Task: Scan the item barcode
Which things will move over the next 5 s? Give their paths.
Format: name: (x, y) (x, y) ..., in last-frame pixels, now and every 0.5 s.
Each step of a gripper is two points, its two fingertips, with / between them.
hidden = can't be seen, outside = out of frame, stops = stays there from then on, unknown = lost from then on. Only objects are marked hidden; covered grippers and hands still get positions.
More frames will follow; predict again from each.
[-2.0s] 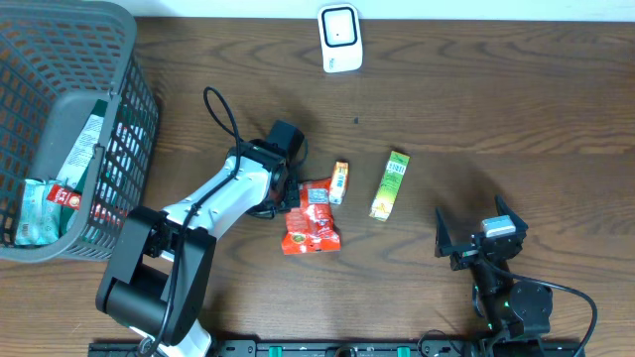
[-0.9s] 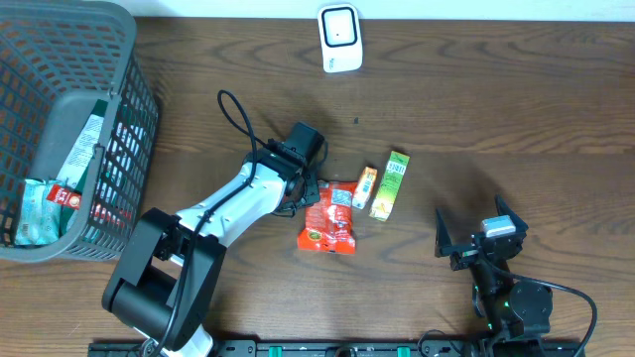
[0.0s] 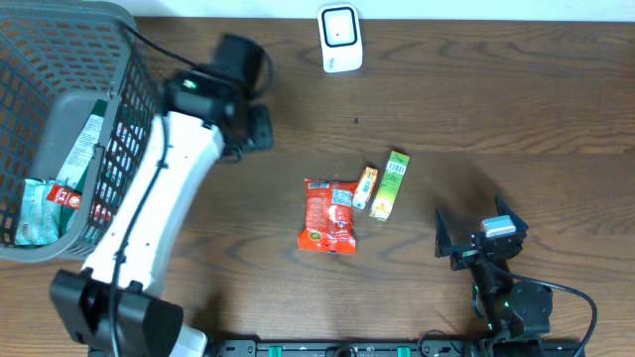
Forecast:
robot's left gripper: (231, 139)/(256, 135) (123, 88)/(155, 74) (36, 97)/(69, 72) (2, 120)/(34, 89) outside/(31, 92) outside/(25, 94) (5, 132)/(40, 100) (22, 142)/(63, 111) (53, 178)/(88, 145) (77, 179)/(81, 174) (61, 178)/(65, 173)

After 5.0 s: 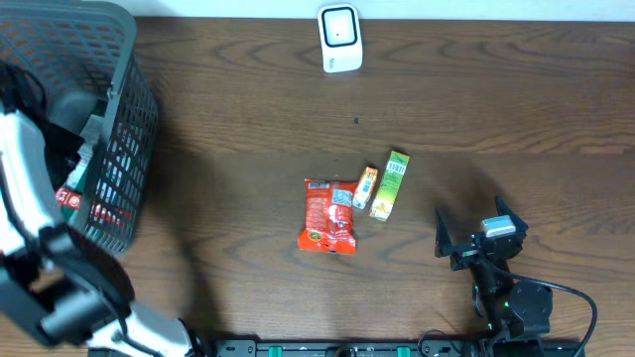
red stick sachet: (83, 203) (83, 203) (83, 203) (83, 203) (69, 189) (47, 168) (224, 162) (239, 174) (248, 181) stops
robot's left gripper: (61, 178)/(65, 173) (53, 218)/(66, 196) (69, 213)/(81, 191) (78, 209)/(85, 197) (69, 191)/(70, 189) (36, 132)/(37, 130) (175, 126)/(177, 125) (239, 155)/(241, 155) (227, 168)/(259, 164) (245, 176)/(262, 176) (241, 184)/(257, 184)

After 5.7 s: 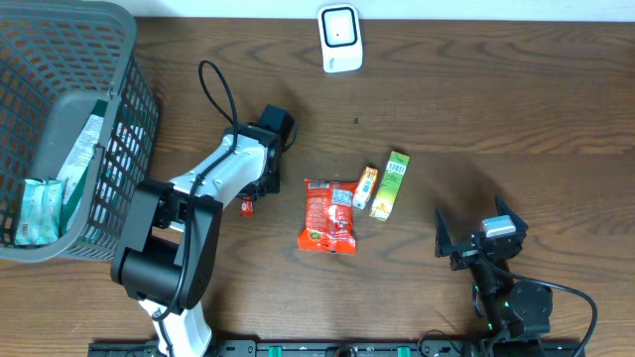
red stick sachet: (247, 182) (277, 178) (291, 172) (282, 172) (273, 173) stops
robot's left gripper: (244, 189)/(246, 189) (269, 183)/(271, 183) (291, 179)/(292, 179) (275, 181)/(276, 181) (264, 181)/(275, 179) (250, 175)/(256, 174) (274, 152)/(275, 152) (271, 155)/(272, 154) (262, 160)/(263, 160) (277, 147)/(279, 147) (281, 158)/(282, 157)

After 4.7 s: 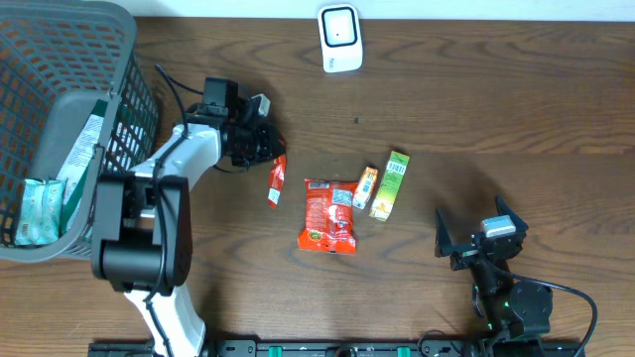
red stick sachet: (278, 173) (269, 175) (261, 178) (254, 180) (253, 181) (252, 182) (259, 184) (280, 186) (289, 187) stops
robot's left gripper: (282, 150)/(283, 150) (281, 157)/(283, 157) (269, 144)/(270, 144) (271, 156)/(272, 155) (269, 144)/(271, 143) (214, 174)/(235, 163) (238, 186)/(256, 180) (262, 183)/(281, 178) (155, 90)/(187, 78) (6, 136)/(35, 113) (13, 196)/(40, 175)

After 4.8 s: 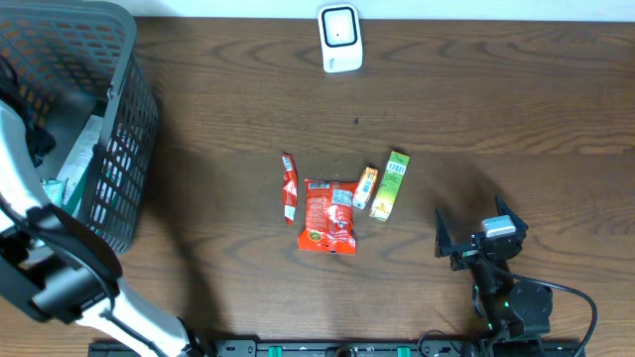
robot's left gripper: (4, 183)/(32, 161) (32, 205)/(58, 186) (41, 208)/(69, 190) (31, 193)/(59, 171) (44, 201)/(71, 180) (47, 206)/(74, 185) (46, 214)/(73, 194) (44, 213)/(63, 198) (47, 207)/(49, 206) outside (119, 111)/(122, 110)

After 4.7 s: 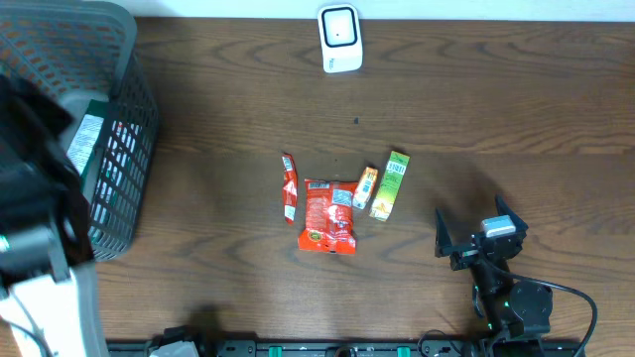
robot's left gripper: (4, 99)/(6, 97) (183, 124)/(185, 124) (244, 166)/(246, 166) (247, 172)/(272, 168) (253, 143)/(255, 143) (255, 159)/(256, 159) (253, 161)/(260, 160) (114, 64)/(151, 45) outside/(21, 126) (67, 170)/(104, 152) (93, 175)/(129, 162)

